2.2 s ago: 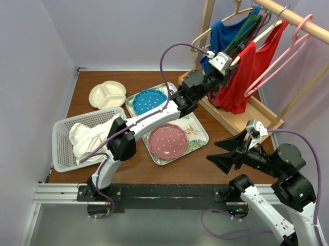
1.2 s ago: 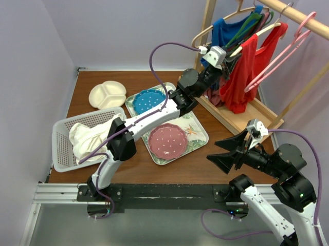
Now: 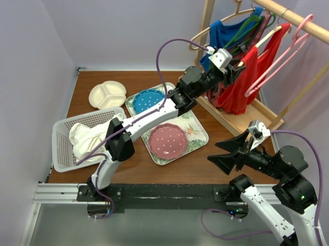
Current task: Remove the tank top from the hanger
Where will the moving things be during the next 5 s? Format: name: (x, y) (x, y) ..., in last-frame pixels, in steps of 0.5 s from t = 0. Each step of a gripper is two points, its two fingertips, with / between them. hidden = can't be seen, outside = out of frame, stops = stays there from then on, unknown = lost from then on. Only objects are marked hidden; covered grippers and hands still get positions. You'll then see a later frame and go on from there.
red tank top: (246, 77) (246, 76) (245, 74) (245, 73) (245, 73) (243, 74) (238, 75) (230, 79) (221, 91) (218, 97) (215, 99)
cream hanger with metal hook: (266, 45) (267, 44) (264, 42) (262, 40) (262, 40) (259, 41) (250, 44) (233, 48) (220, 58) (216, 73) (212, 78)
robot's left gripper: (240, 60)/(245, 66) (242, 62)/(243, 63) (240, 58)/(242, 59) (240, 57)/(242, 58) (241, 58)/(242, 59) (236, 60)/(238, 62) (223, 65)/(225, 66) (199, 73)/(200, 75) (186, 82)/(187, 84) (182, 94)/(183, 95) (179, 94)/(183, 99)
robot's right gripper: (208, 155)/(215, 142) (208, 155)/(215, 143) (207, 154)/(214, 142) (207, 153)/(214, 142) (207, 153)/(213, 141) (206, 152)/(213, 141) (203, 142)/(210, 132) (207, 90)/(219, 84) (214, 53)/(227, 49) (209, 55)/(220, 51) (217, 59)/(217, 59)

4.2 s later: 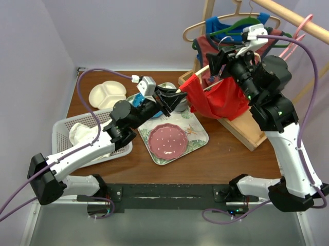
red tank top: (220, 96) (217, 98) (213, 100) (207, 99) (206, 97) (206, 96) (207, 99) (208, 101) (204, 104) (202, 105) (200, 105)
cream hanger with metal hook: (217, 70) (215, 75) (209, 81) (200, 84) (197, 82) (199, 83) (208, 86) (218, 89) (213, 87) (209, 89) (207, 90)
robot's left gripper: (185, 91)/(186, 92) (181, 95)/(183, 97) (162, 86)/(176, 100) (155, 90)/(164, 98) (170, 92)/(181, 96) (171, 84)/(183, 87) (179, 84)/(179, 84) (170, 89)/(170, 89) (158, 98)/(158, 98) (157, 102)/(157, 102) (151, 97)/(151, 97)
robot's right gripper: (208, 53)/(222, 49) (214, 57)/(215, 56) (215, 64)/(215, 64) (208, 64)/(208, 64) (210, 64)/(210, 64) (211, 68)/(211, 68) (212, 72)/(212, 72) (229, 73)/(229, 73) (227, 69)/(227, 69) (218, 69)/(218, 69) (227, 74)/(227, 74)

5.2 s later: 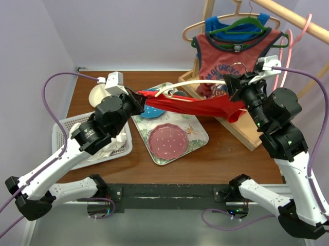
red tank top: (199, 105) (201, 105) (209, 115) (212, 116) (211, 116) (210, 119) (210, 119) (209, 118) (196, 100) (171, 83) (120, 83)
cream hanger with metal hook: (206, 91) (202, 86) (202, 81) (199, 80) (198, 82) (197, 88) (198, 92) (199, 90) (206, 104) (208, 112) (205, 114)
robot's left gripper: (145, 95)/(145, 95) (145, 97)/(146, 97) (152, 104)/(167, 113) (182, 103)/(193, 120) (201, 98)/(213, 115) (219, 105)/(222, 112) (226, 105)/(226, 105) (218, 100)/(218, 100) (187, 65)/(187, 65) (153, 36)/(153, 36) (89, 8)/(89, 8)
robot's right gripper: (227, 74)/(227, 74) (223, 68)/(223, 68) (217, 63)/(217, 63) (214, 60)/(214, 60) (217, 63)/(217, 63) (213, 66)/(213, 66) (214, 65)/(214, 65) (220, 58)/(220, 58) (227, 72)/(227, 72) (222, 85)/(222, 85) (218, 90)/(218, 90)

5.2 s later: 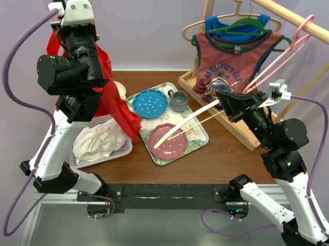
red tank top: (98, 87) (105, 105) (112, 123) (112, 123) (112, 123) (112, 124) (112, 124) (108, 121) (95, 126) (94, 134) (96, 136)
robot's left gripper: outside (76, 84)/(76, 84) (77, 138)/(80, 134) (66, 134)/(74, 115) (95, 114)/(112, 106) (110, 103)/(128, 104) (121, 107)/(121, 107) (94, 95)/(94, 95) (45, 102)/(45, 102) (84, 125)/(85, 125) (99, 136)/(102, 132)
robot's right gripper: (217, 90)/(217, 90) (220, 94)/(220, 94) (217, 98)/(217, 98) (217, 98)/(217, 98) (216, 98)/(216, 98) (217, 99)/(217, 99) (217, 99)/(217, 99) (216, 98)/(216, 98) (213, 98)/(213, 98) stops

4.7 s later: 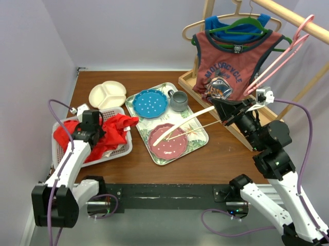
red tank top: (96, 136) (96, 136) (96, 136) (95, 136) (93, 137) (90, 139) (88, 140) stops
cream hanger with metal hook: (202, 119) (202, 119) (202, 119) (201, 119) (202, 120) (202, 121) (202, 120) (200, 120) (197, 124) (188, 130) (183, 128)
robot's left gripper: (97, 134)/(98, 133) (93, 134)/(102, 125) (96, 124)/(113, 120) (114, 122)/(126, 123) (102, 119)/(102, 119) (95, 142)/(96, 141) (75, 125)/(85, 113) (99, 136)/(108, 126) (96, 113)/(108, 105) (139, 110)/(150, 115) (148, 115)/(156, 123)
robot's right gripper: (213, 98)/(213, 98) (214, 98)/(214, 98) (213, 99)/(213, 99) (212, 99)/(212, 99) (212, 99)/(212, 99) (213, 100)/(213, 100) (212, 100)/(212, 100) (209, 100)/(209, 100) (205, 103)/(205, 103) (193, 109)/(193, 109) (188, 109)/(188, 109)

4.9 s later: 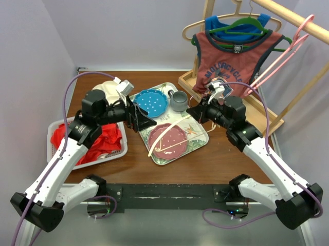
cream hanger with metal hook: (184, 129) (183, 120) (182, 117) (182, 116) (191, 106) (212, 80) (233, 62) (247, 50) (262, 42) (272, 43) (274, 43)
robot's left gripper: (148, 114)/(156, 122) (151, 120)/(158, 127) (156, 122)/(158, 124) (158, 121)/(159, 122) (163, 116)/(164, 117) (180, 96)/(181, 97) (199, 76)/(201, 77) (225, 63)/(227, 64) (232, 58)/(233, 59) (240, 63)/(242, 65) (242, 64)/(244, 65)
robot's right gripper: (188, 110)/(188, 110) (188, 101)/(188, 101) (189, 100)/(189, 100) (187, 99)/(193, 98) (189, 111)/(202, 100) (186, 144)/(192, 129) (189, 149)/(194, 134) (191, 153)/(195, 136) (193, 154)/(197, 137) (195, 152)/(198, 135) (196, 151)/(199, 134)

